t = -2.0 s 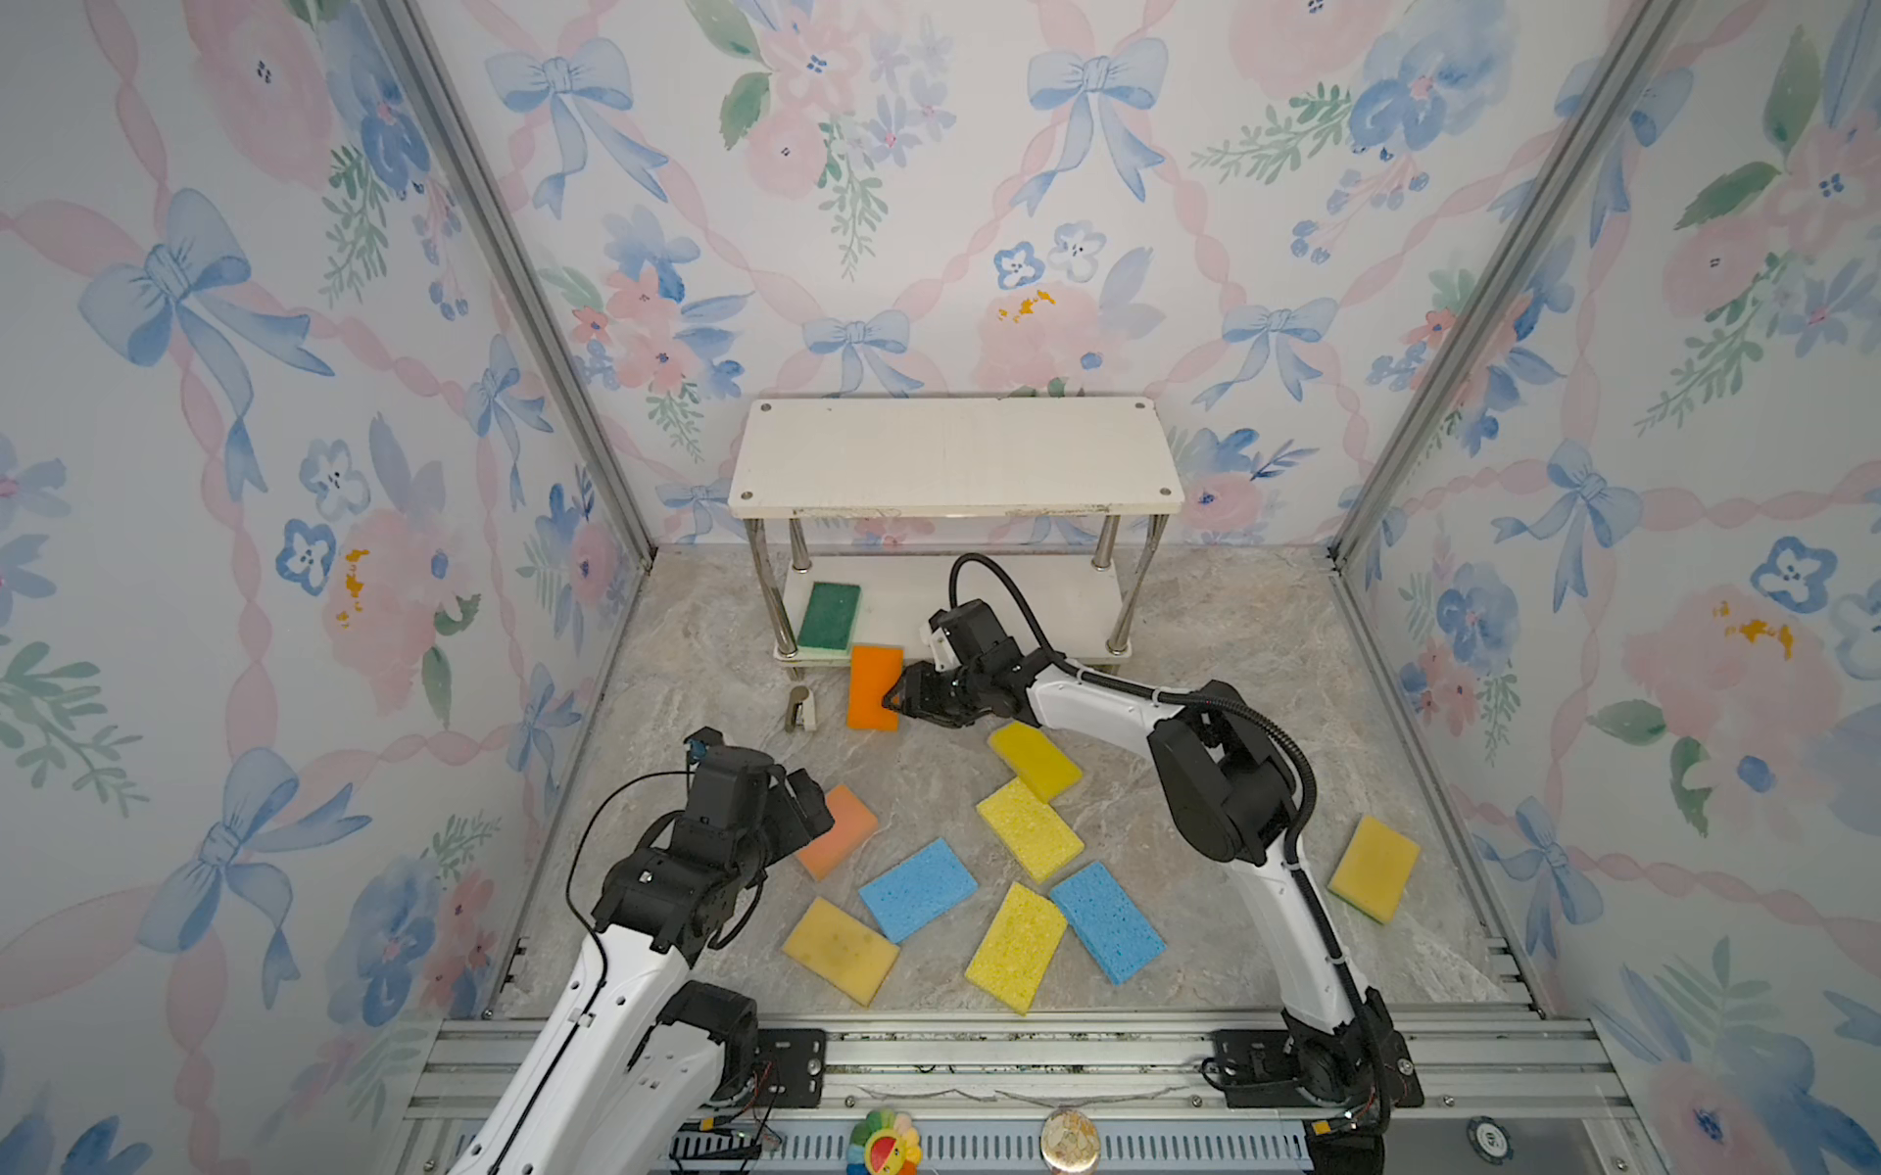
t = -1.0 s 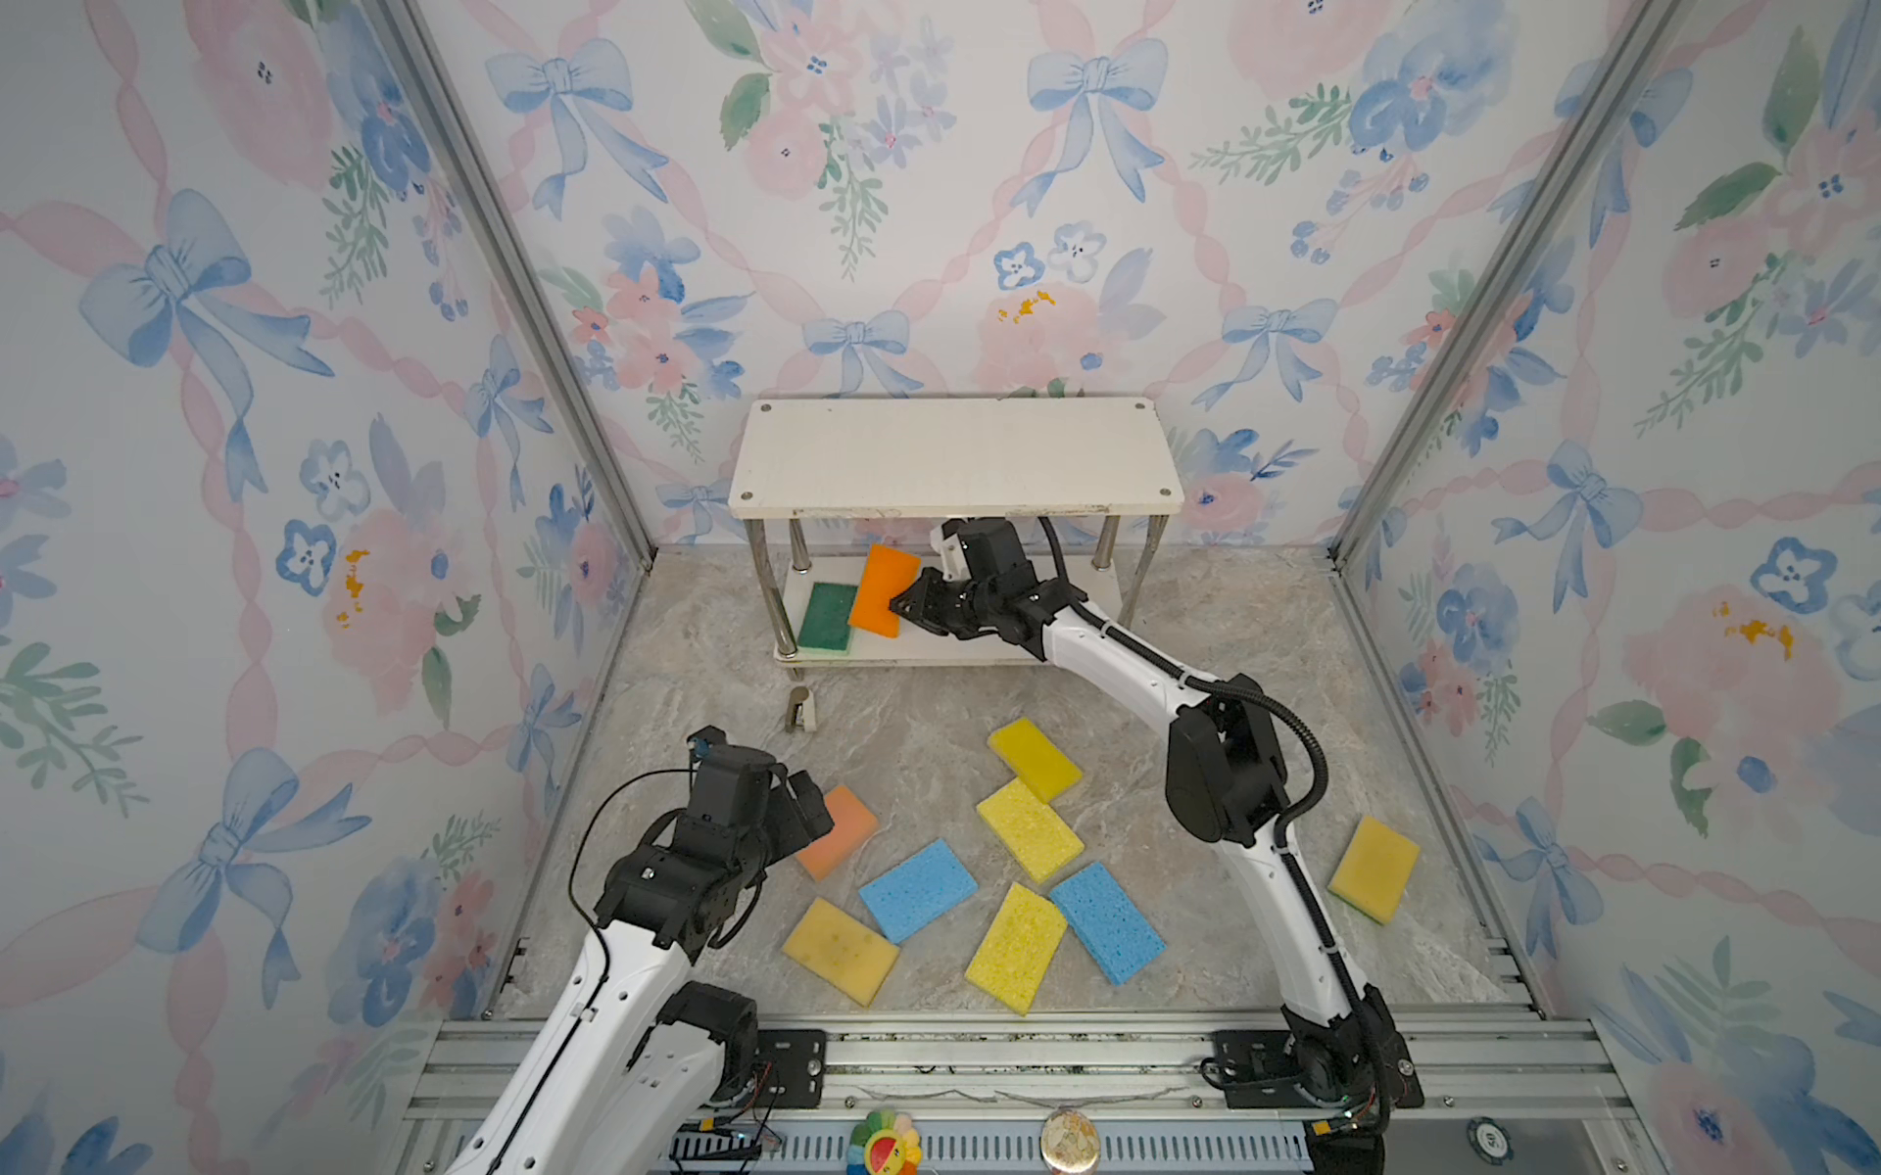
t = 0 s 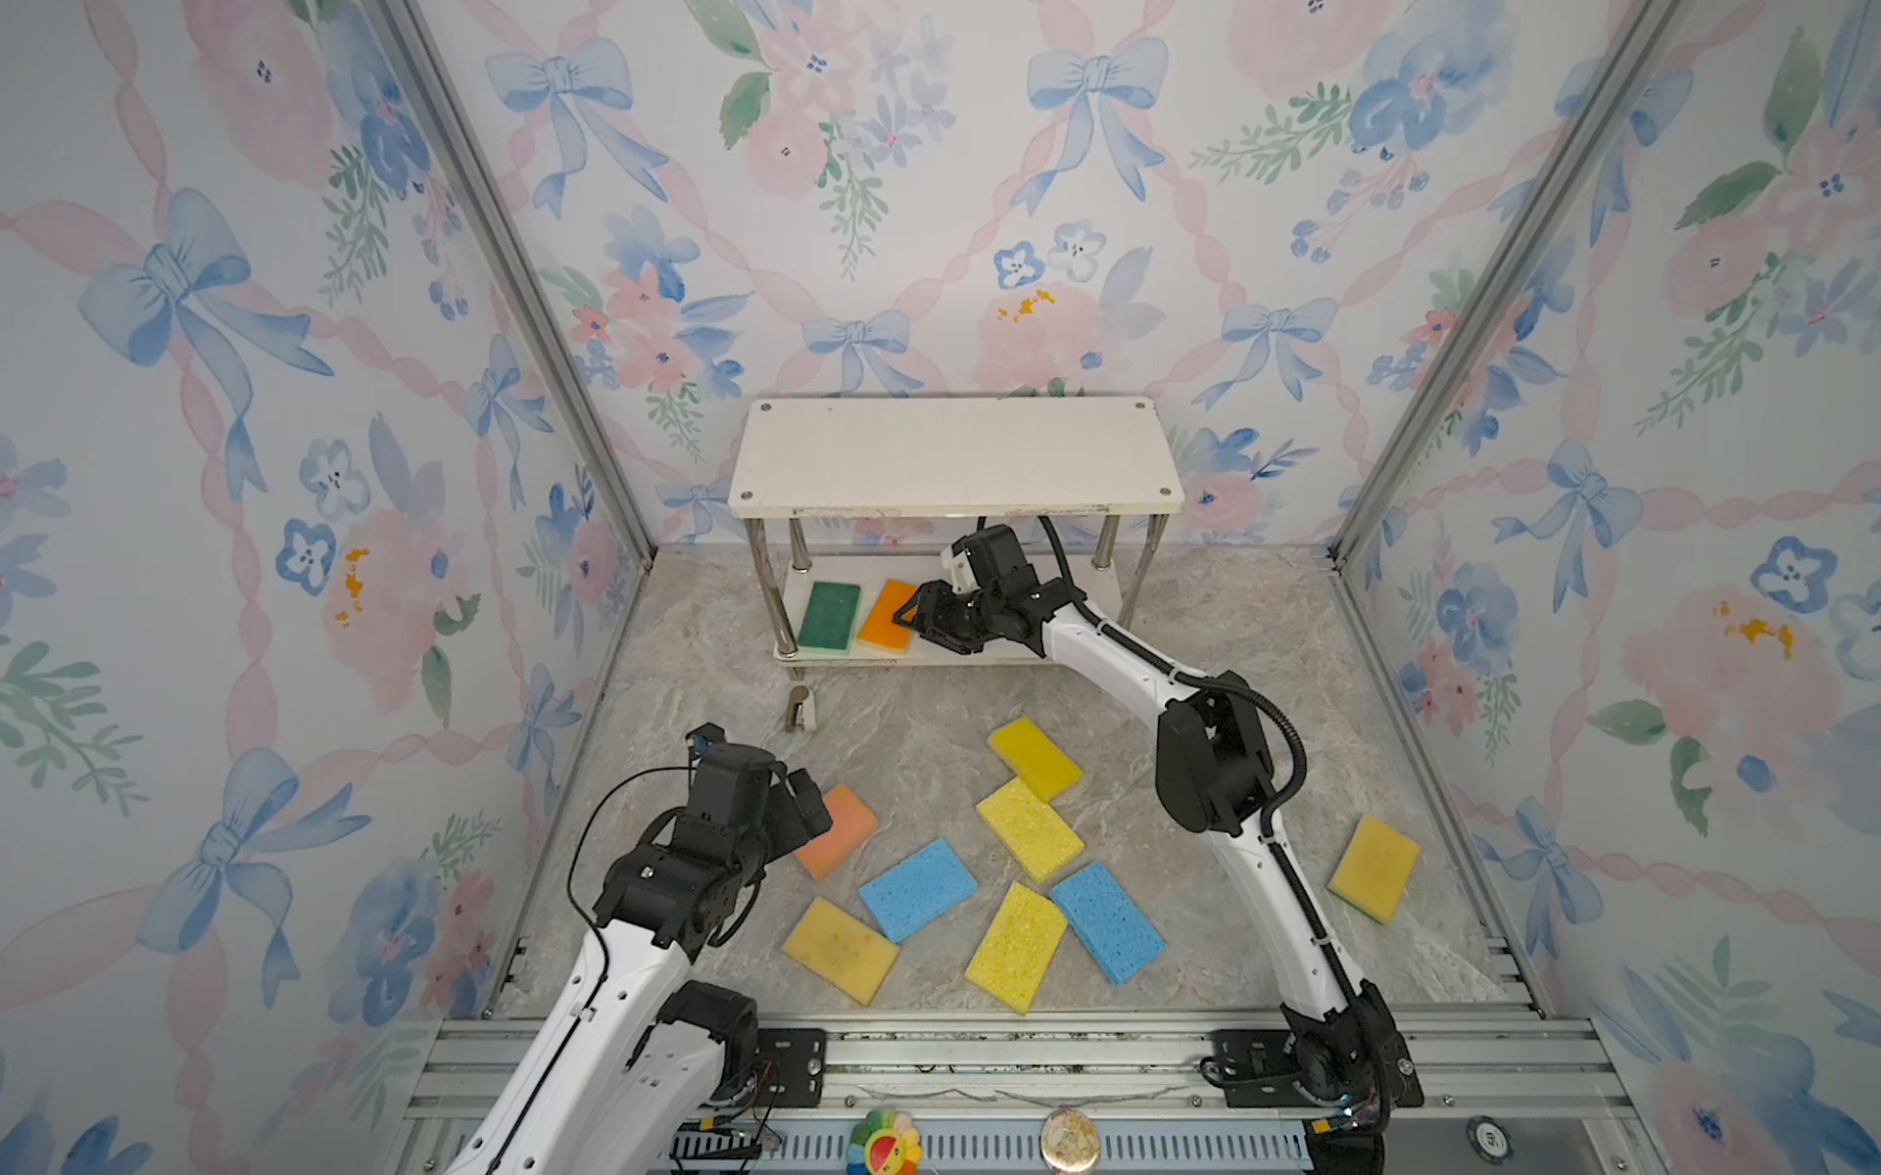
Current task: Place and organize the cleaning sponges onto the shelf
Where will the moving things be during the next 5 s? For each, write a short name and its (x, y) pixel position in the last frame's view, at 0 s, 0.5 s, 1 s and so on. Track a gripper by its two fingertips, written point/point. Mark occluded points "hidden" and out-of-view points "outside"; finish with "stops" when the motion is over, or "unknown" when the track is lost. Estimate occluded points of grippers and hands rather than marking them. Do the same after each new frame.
robot's left gripper: (746, 824)/(814, 786) (746, 825)/(814, 787) (746, 826)/(815, 788) (748, 826)/(816, 789) (748, 826)/(816, 789) (748, 826)/(816, 788) (817, 799)/(881, 771) (903, 795)/(958, 771) (919, 796)/(972, 772) (912, 800)/(963, 775) (908, 805)/(958, 779)
robot's right gripper: (895, 616)/(921, 630) (905, 604)/(934, 622) (895, 586)/(923, 605) (886, 583)/(912, 605) (878, 584)/(904, 608) (884, 589)/(913, 611) (948, 634)/(985, 650) (1083, 802)/(1125, 809) (1102, 894)/(1137, 896) stops

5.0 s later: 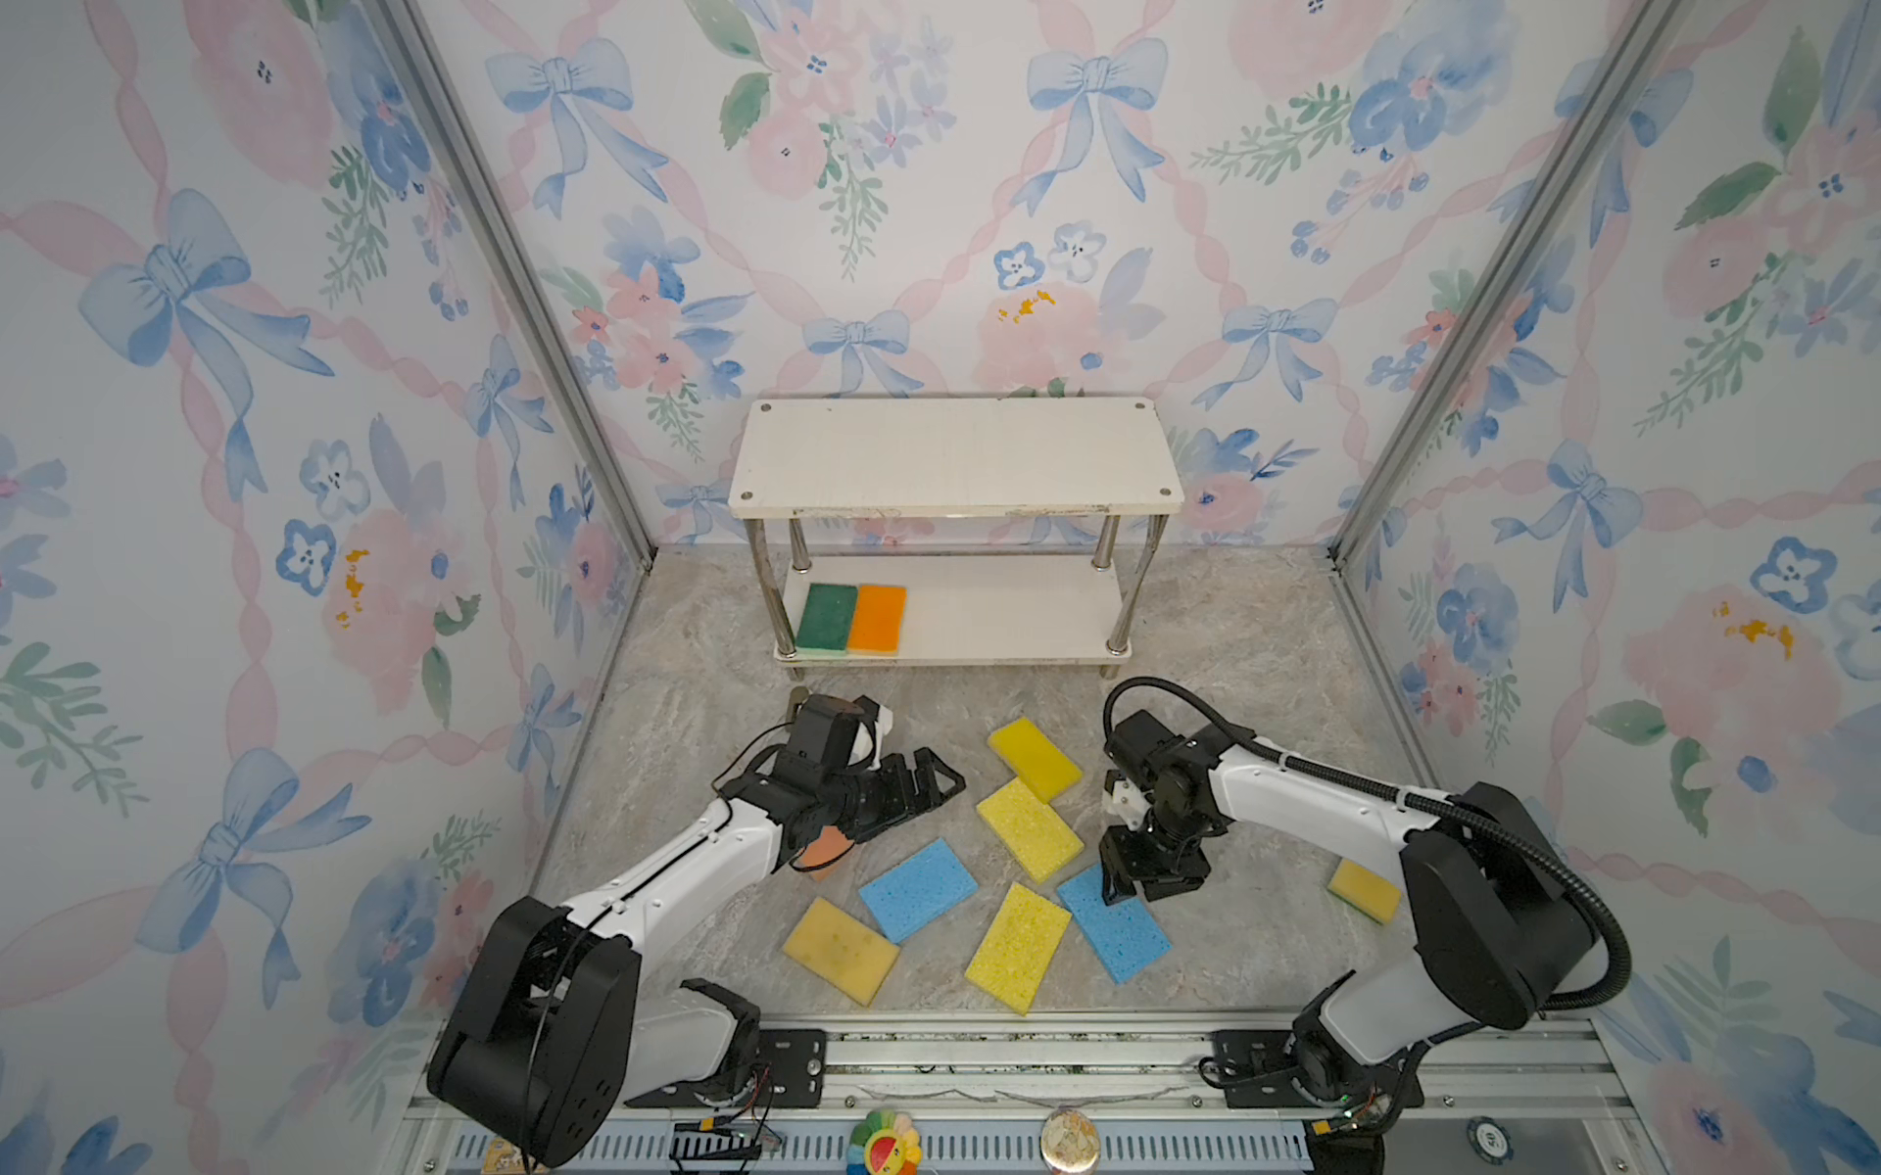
blue sponge: (1111, 919) (1111, 919) (1121, 834) (998, 756) (969, 751) (959, 724) (958, 720) (958, 720) (955, 680) (938, 644) (927, 618)
robot's left gripper: (908, 805)/(958, 779) (906, 805)/(956, 780) (912, 796)/(961, 770) (955, 741)/(988, 721) (959, 742)/(963, 738) (952, 715)/(952, 715) (954, 712)/(954, 712) (951, 714)/(955, 710) (847, 760)/(890, 731) (795, 828)/(856, 788) (792, 810)/(859, 775)
robot's right gripper: (1107, 903)/(1147, 899) (1111, 904)/(1136, 903) (1138, 838)/(1142, 839) (1005, 732)/(1008, 733) (976, 737)/(986, 741) (984, 760)/(1011, 773) (983, 758)/(1002, 770) (991, 760)/(995, 763) (978, 709)/(980, 710) (948, 671)/(949, 673) (938, 649)/(940, 650)

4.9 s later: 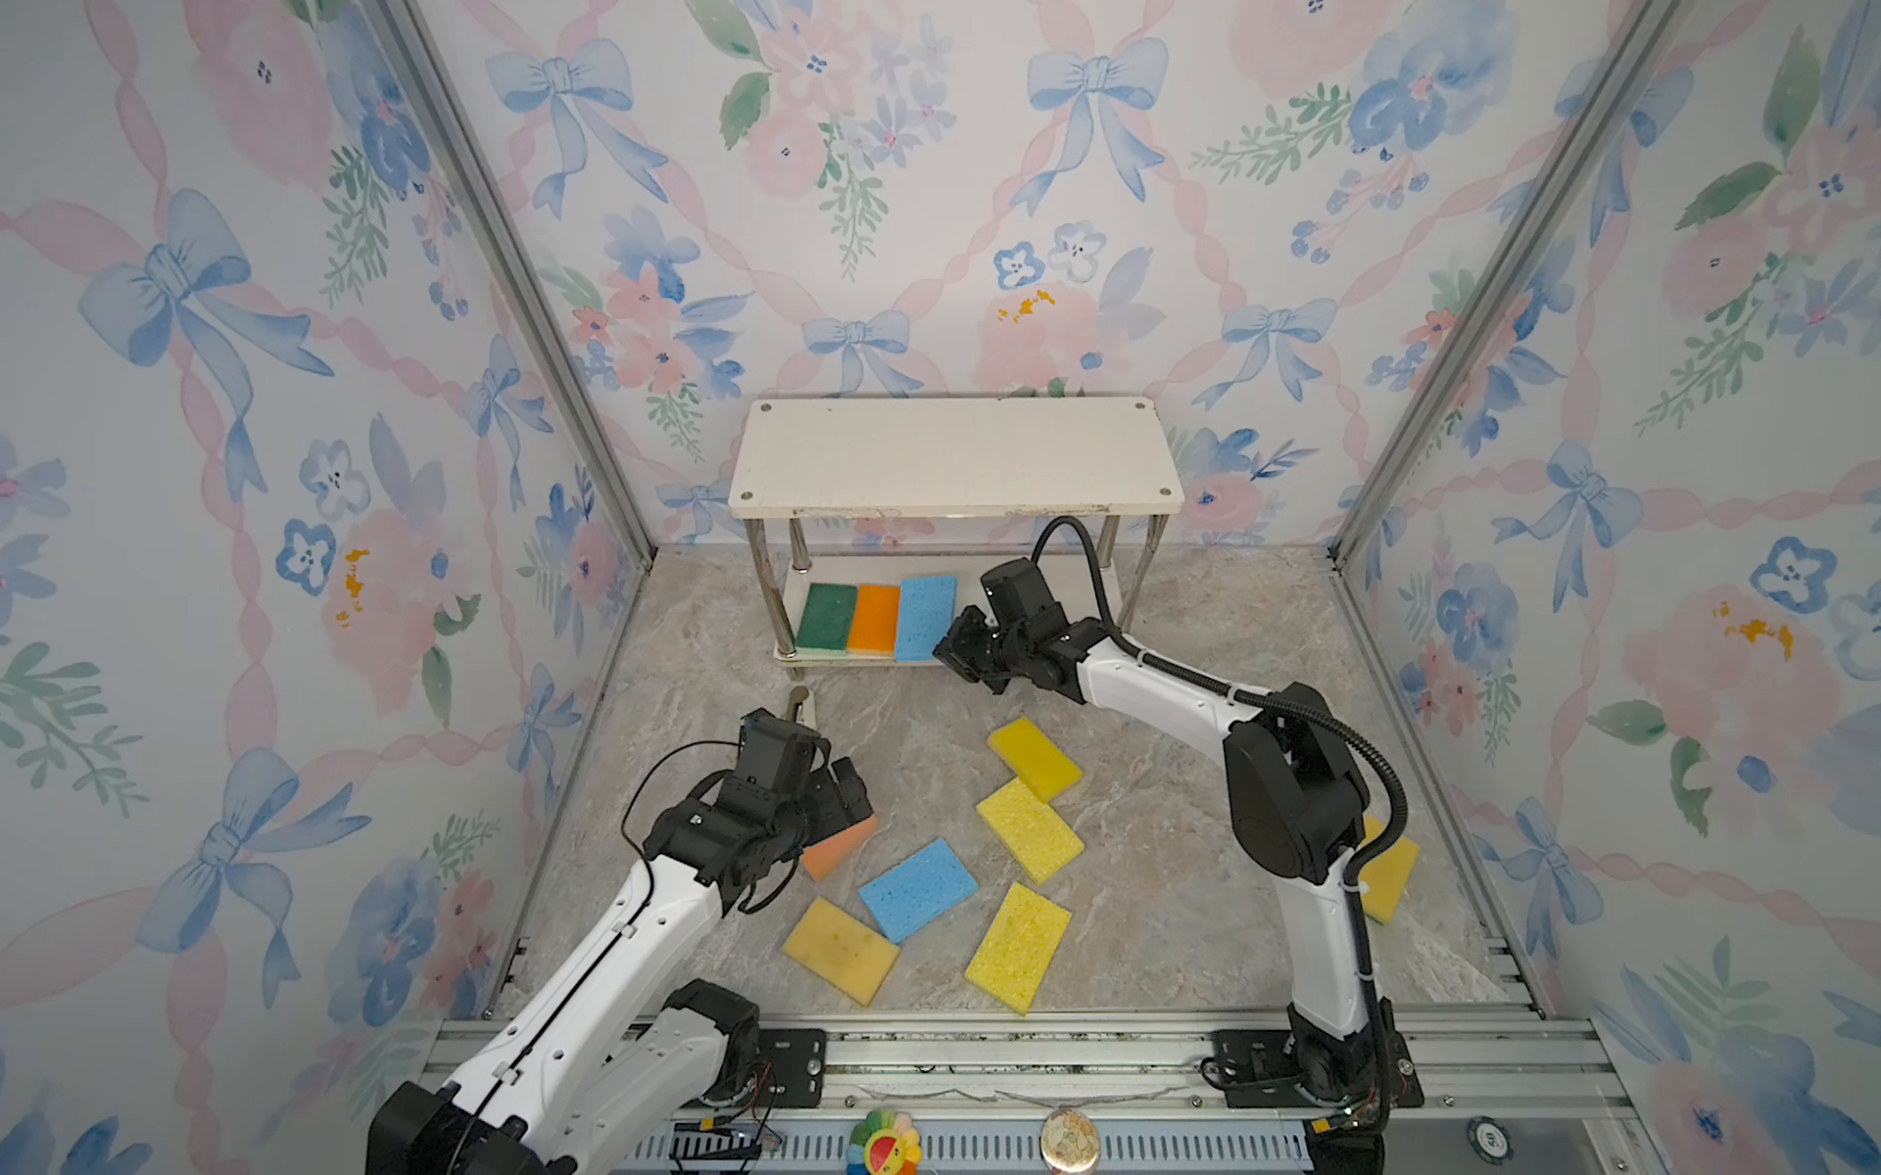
robot's left gripper: (794, 818)/(860, 783) (790, 811)/(857, 778) (789, 811)/(857, 779) (788, 812)/(856, 779) (788, 812)/(856, 779) (804, 808)/(871, 776) (886, 794)/(944, 770) (895, 802)/(950, 775) (892, 810)/(947, 781) (896, 807)/(950, 779) (954, 751)/(989, 726)
robot's right gripper: (938, 650)/(939, 651) (945, 651)/(946, 652) (942, 650)/(944, 652) (935, 638)/(947, 649) (935, 635)/(958, 659) (991, 672)/(1025, 695) (1069, 766)/(1101, 771) (1059, 770)/(1086, 773) (1061, 771)/(1076, 774) (1077, 772)/(1079, 773) (1053, 768)/(1054, 768)

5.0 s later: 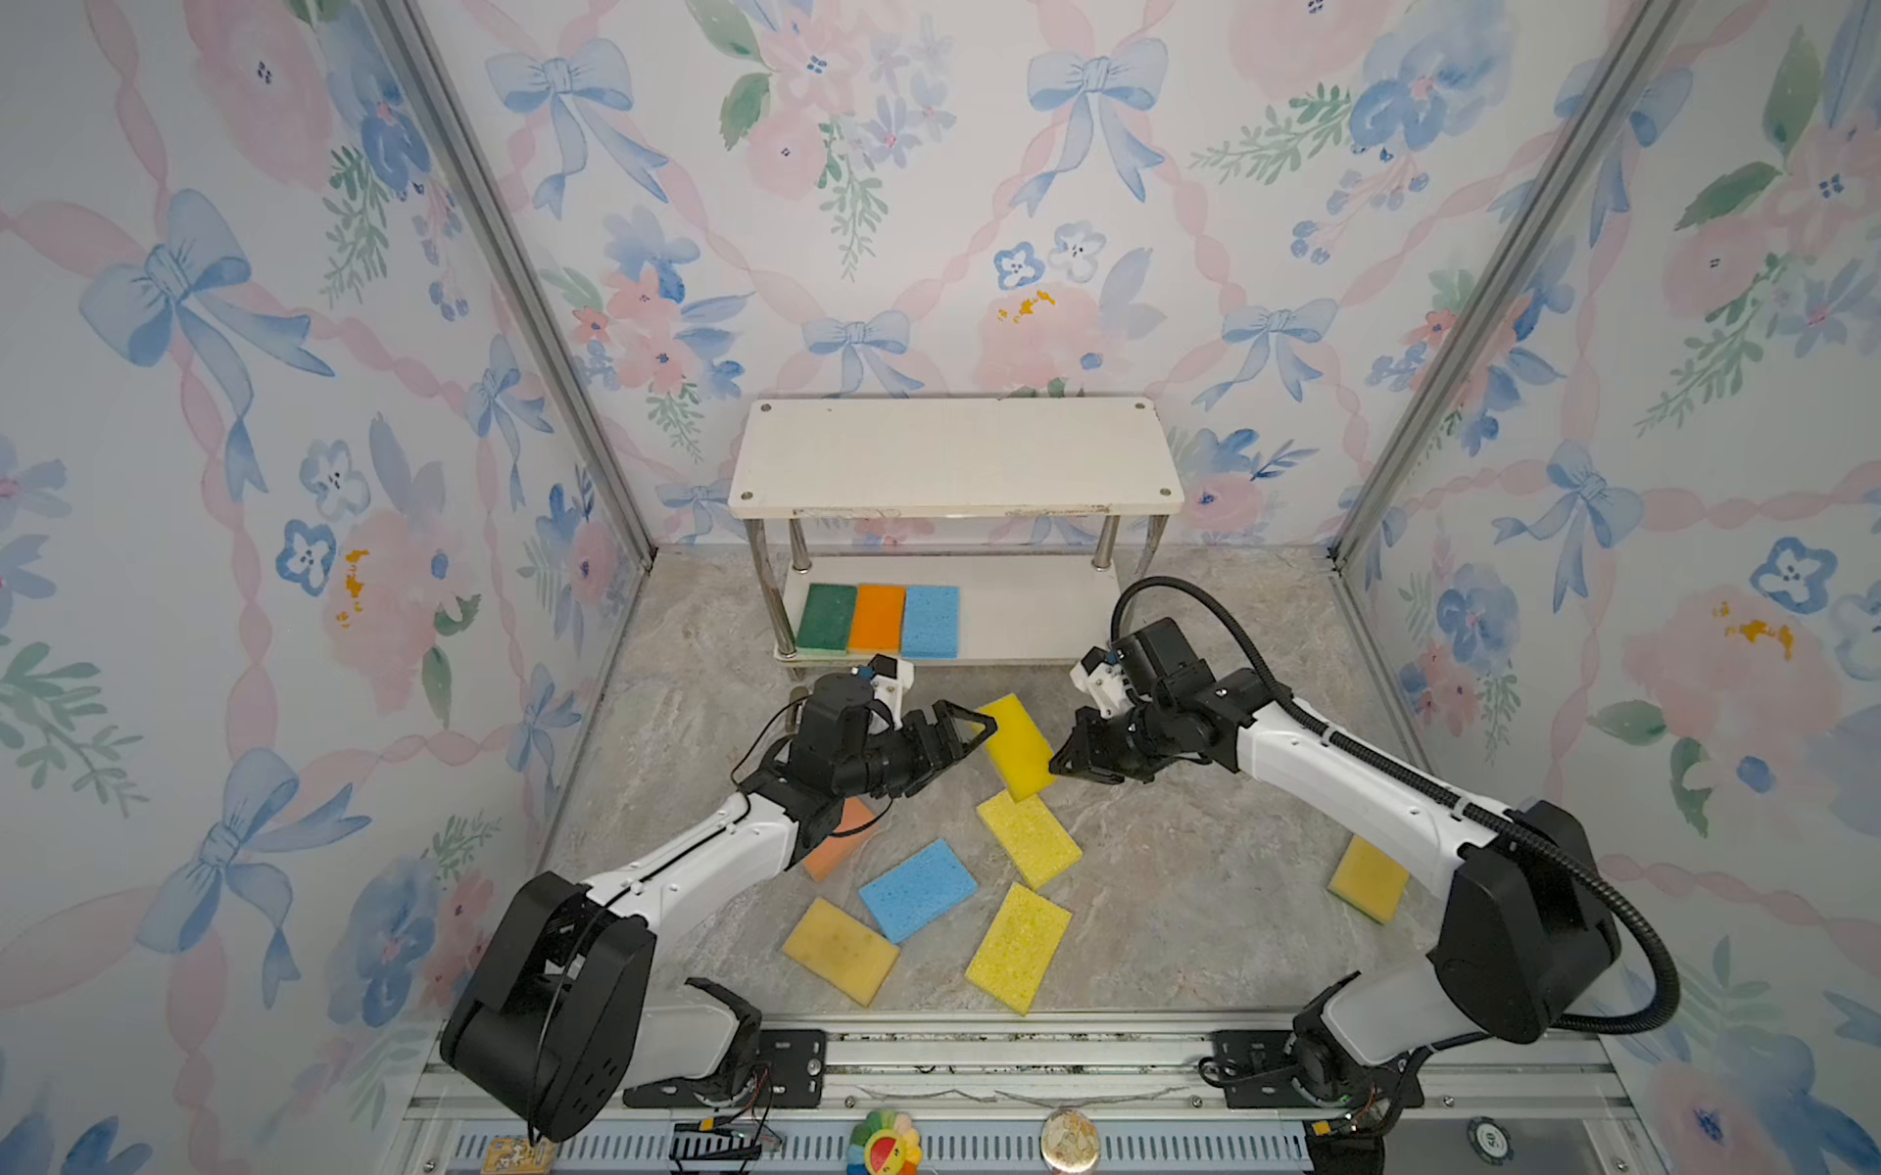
deep yellow sponge: (1017, 746) (993, 748) (990, 743) (986, 737) (985, 734) (985, 731) (985, 727) (990, 701) (992, 662) (990, 629) (988, 631)
robot's left gripper: (954, 751)/(989, 725) (981, 725)/(981, 725) (995, 724)/(996, 724) (982, 715)/(982, 714) (977, 708)/(977, 708) (977, 706)/(977, 706) (974, 704)/(974, 704) (926, 705)/(960, 681) (832, 758)/(884, 728) stops
robot's right gripper: (1053, 768)/(1054, 768) (1024, 771)/(1040, 774) (1022, 767)/(1052, 772) (1012, 772)/(1035, 778) (1005, 765)/(1027, 772) (1002, 762)/(1015, 768) (1007, 761)/(1012, 764) (1019, 748)/(1023, 750) (1011, 675)/(1015, 676) (1001, 657)/(1005, 659) (999, 648)/(1015, 656)

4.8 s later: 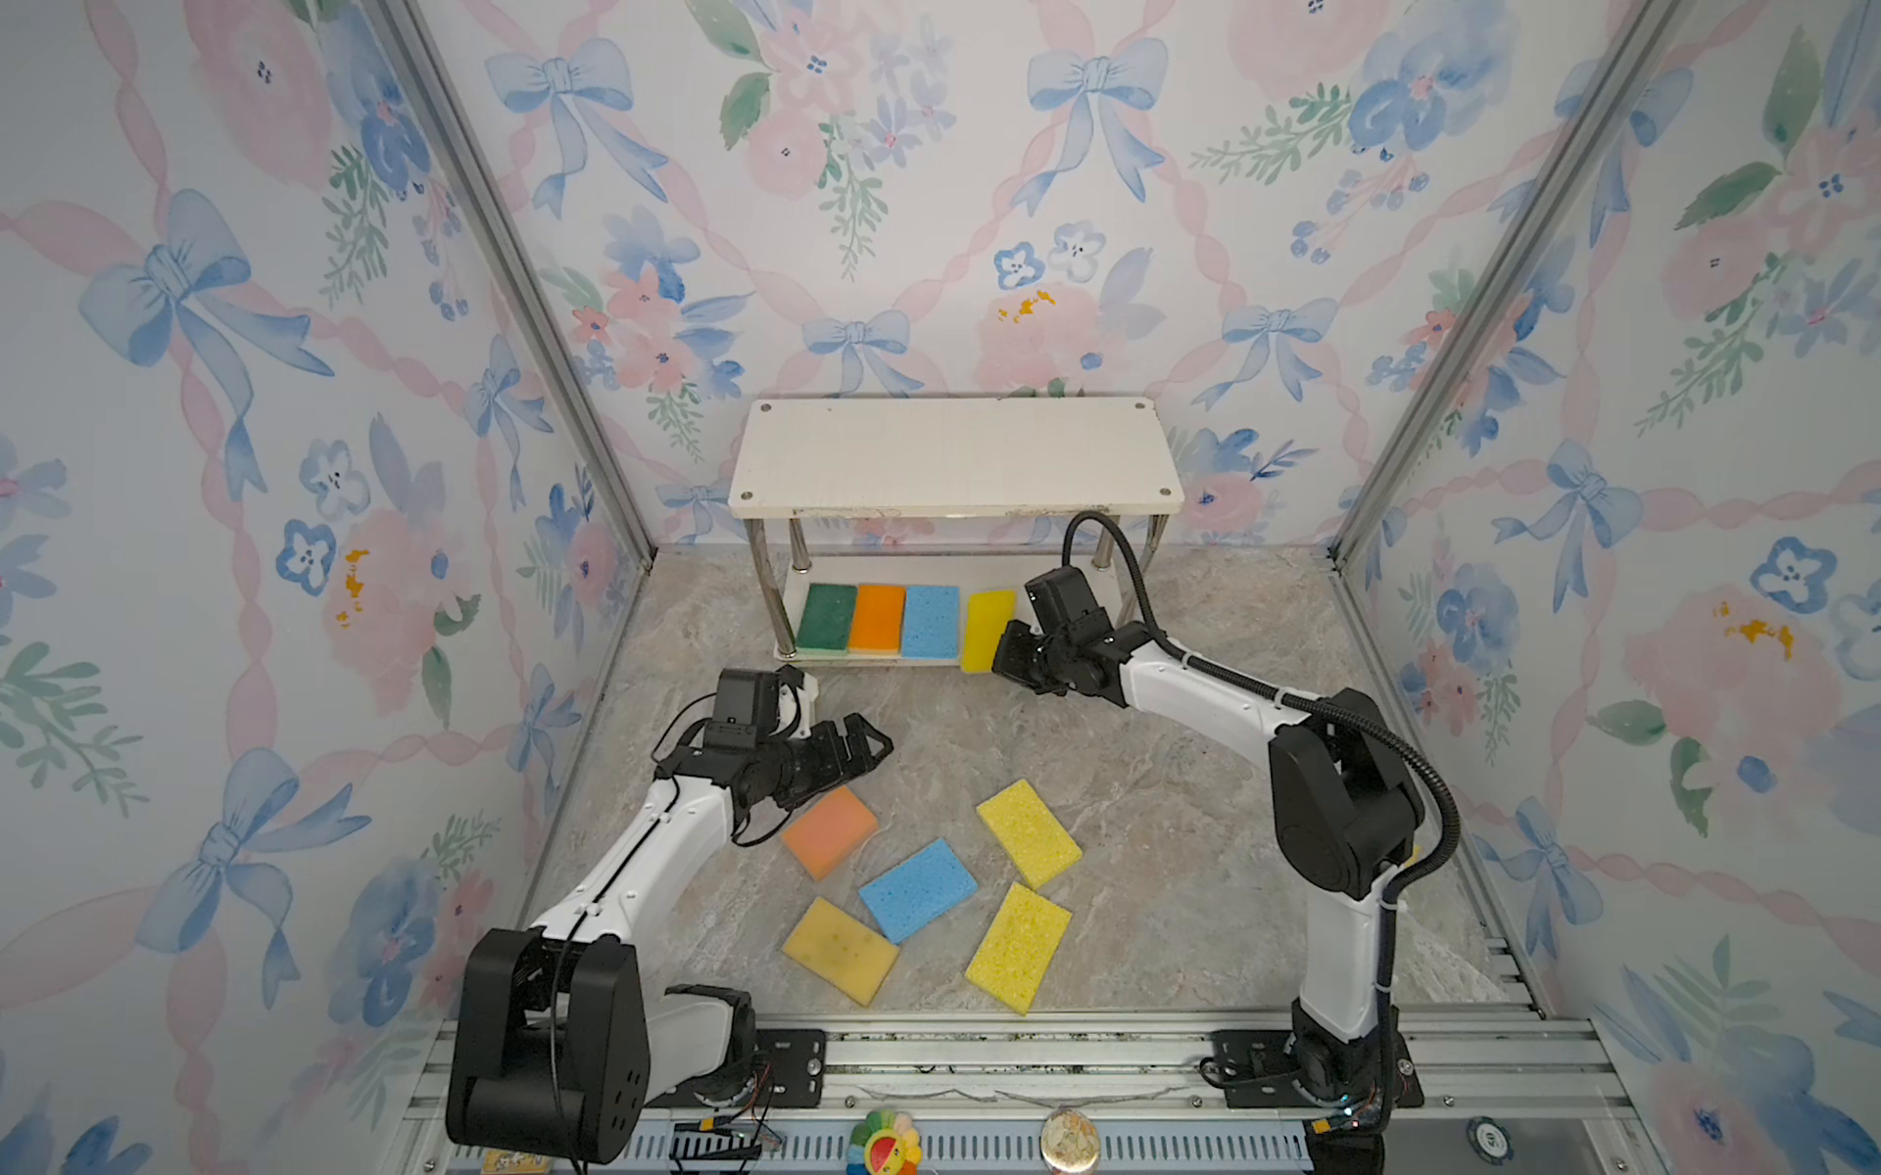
light yellow sponge: (1029, 831) (1029, 831) (1029, 831) (1029, 831) (1029, 831) (1029, 831) (1029, 831) (1029, 831) (1030, 830) (1031, 810) (1018, 765)
robot's left gripper: (833, 768)/(885, 741) (834, 771)/(885, 743) (833, 777)/(884, 748) (833, 810)/(884, 778) (836, 812)/(886, 780) (838, 810)/(888, 779) (838, 805)/(887, 775) (842, 809)/(893, 780) (842, 818)/(892, 789) (869, 813)/(920, 787) (918, 785)/(958, 756)
robot's right gripper: (997, 657)/(1002, 659) (993, 641)/(1022, 655) (992, 639)/(1018, 654) (987, 630)/(1012, 646) (985, 621)/(1013, 639) (1005, 635)/(1039, 652) (1036, 756)/(1076, 760) (1041, 845)/(1077, 838) (1044, 847)/(1070, 842) (1071, 833)/(1072, 833) (1056, 791)/(1057, 791)

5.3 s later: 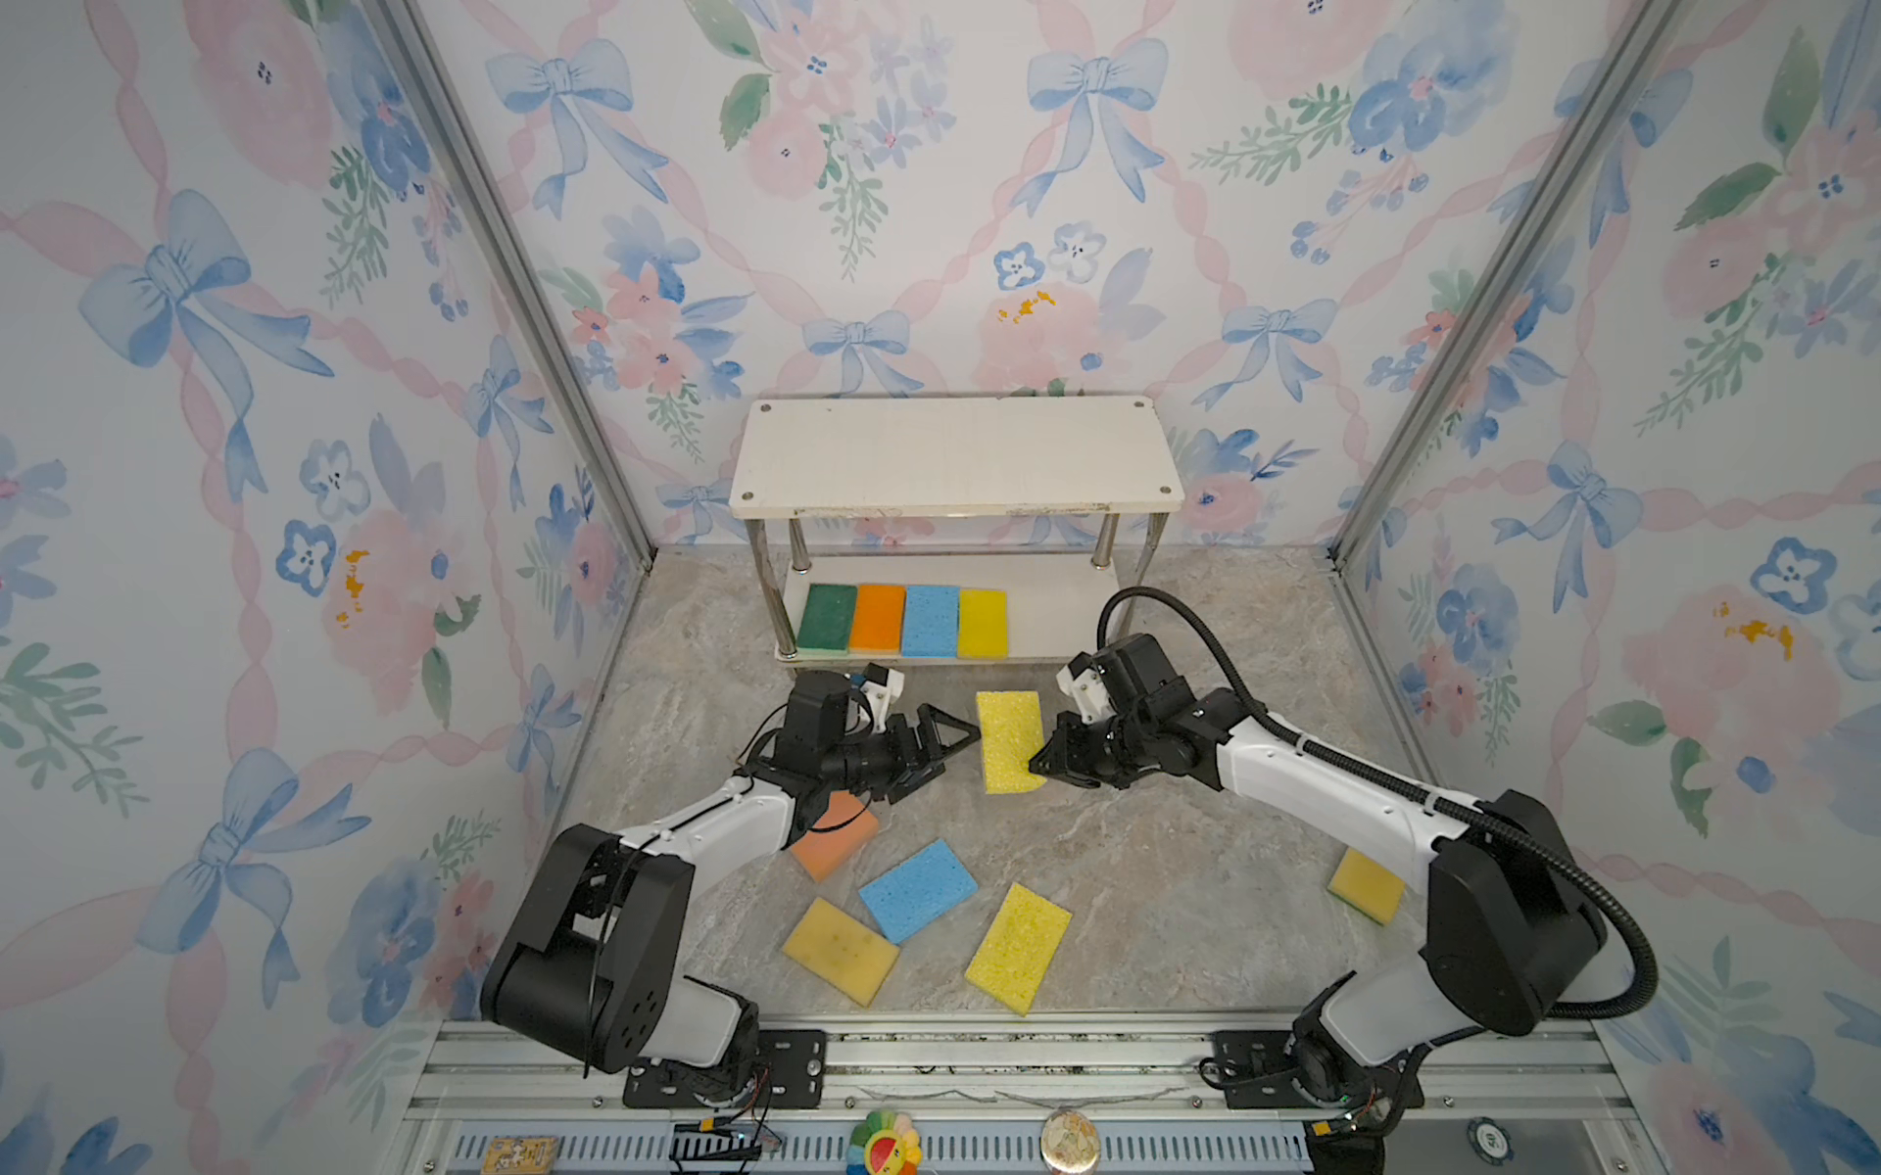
light yellow sponge: (1011, 740) (985, 749) (985, 734) (976, 717) (995, 682) (1015, 648) (1035, 614) stops
robot's left gripper: (940, 763)/(972, 733) (967, 722)/(968, 721) (967, 706)/(967, 706) (961, 690)/(961, 690) (956, 692)/(959, 687) (894, 723)/(917, 685) (858, 781)/(896, 741) (851, 793)/(891, 753) stops
robot's right gripper: (1032, 768)/(1033, 768) (1004, 774)/(1004, 774) (994, 761)/(1016, 778) (993, 748)/(1006, 763) (1001, 751)/(1002, 753) (1032, 722)/(1033, 722) (1054, 646)/(1055, 647) (1053, 647)/(1054, 647) (1049, 652)/(1050, 652) (1044, 644)/(1052, 649) (1034, 639)/(1060, 655)

